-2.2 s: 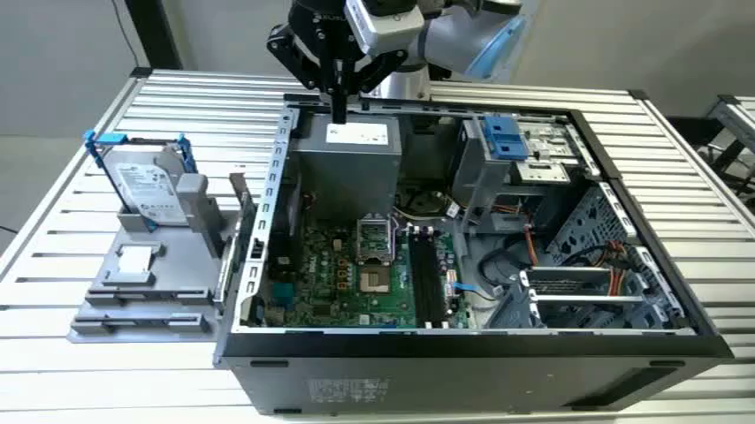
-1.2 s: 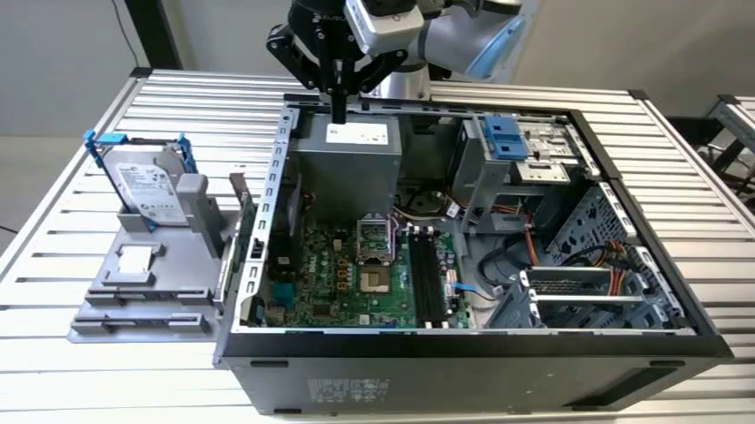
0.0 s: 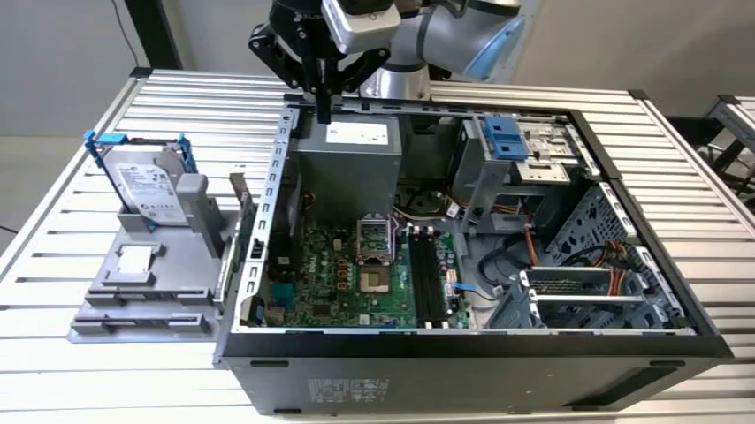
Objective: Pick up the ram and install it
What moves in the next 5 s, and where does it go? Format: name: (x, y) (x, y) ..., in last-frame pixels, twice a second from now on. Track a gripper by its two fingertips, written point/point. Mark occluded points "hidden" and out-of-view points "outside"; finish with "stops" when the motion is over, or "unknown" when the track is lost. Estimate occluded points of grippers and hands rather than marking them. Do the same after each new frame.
gripper: (326, 118)/(326, 118) (312, 117)/(312, 117) (296, 117)/(296, 117) (281, 116)/(281, 116) (264, 116)/(264, 116) (247, 116)/(247, 116) (230, 116)/(230, 116) (213, 115)/(213, 115) (196, 115)/(196, 115) (180, 115)/(180, 115) (163, 115)/(163, 115)

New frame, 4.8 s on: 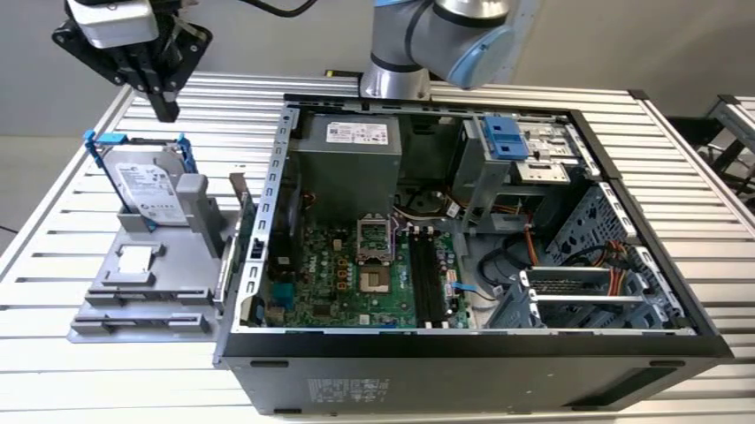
gripper: (169, 115)/(169, 115) (153, 114)/(153, 114) (137, 114)/(137, 114) (126, 114)/(126, 114) (125, 115)/(125, 115) (120, 122)/(120, 122) (114, 132)/(114, 132) (107, 144)/(107, 144) (104, 148)/(104, 148) (98, 151)/(98, 151) (90, 159)/(90, 159)

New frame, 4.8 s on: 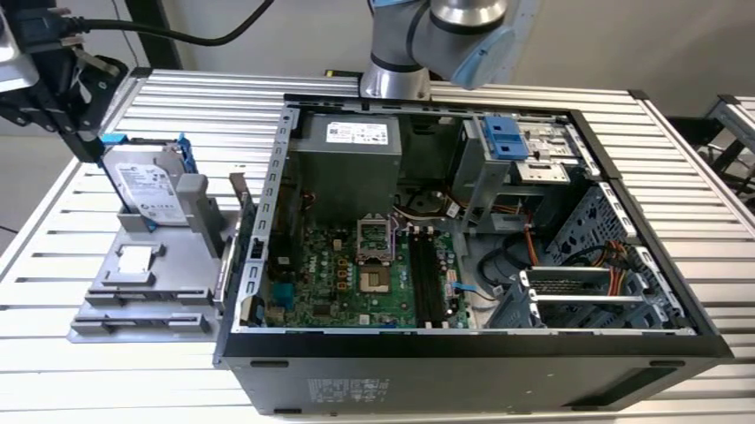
gripper: (94, 155)/(94, 155) (85, 167)/(85, 167) (77, 179)/(77, 179) (67, 188)/(67, 188) stops

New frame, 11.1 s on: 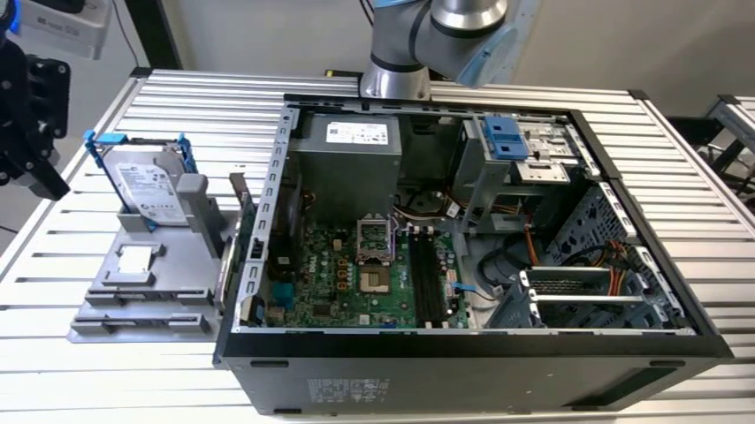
gripper: (55, 190)/(55, 190) (54, 190)/(54, 190) (53, 190)/(53, 190) (53, 191)/(53, 191) (52, 191)/(52, 191) (52, 191)/(52, 191) (61, 145)/(23, 222) (61, 145)/(23, 222) (61, 145)/(23, 222) (67, 147)/(26, 225) (73, 153)/(33, 231)

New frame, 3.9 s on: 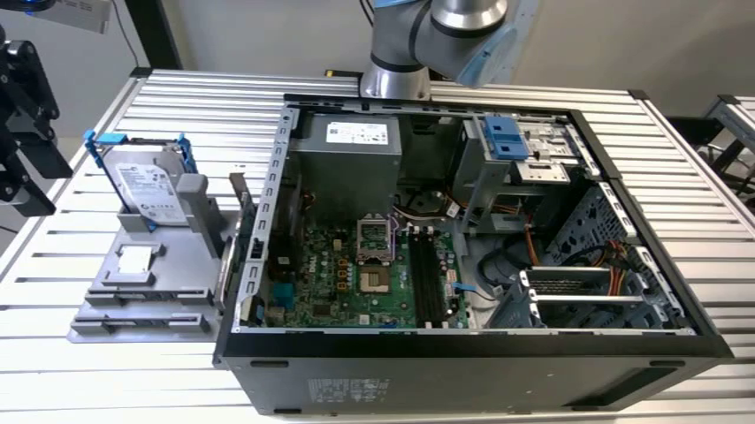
gripper: (61, 145)/(23, 222) (65, 147)/(25, 224) (72, 152)/(31, 230) (77, 156)/(39, 233) (81, 163)/(44, 240) (85, 169)/(49, 246) (89, 176)/(54, 253) (91, 180)/(57, 256) (93, 182)/(59, 258) (97, 189)/(64, 264) (101, 194)/(68, 268)

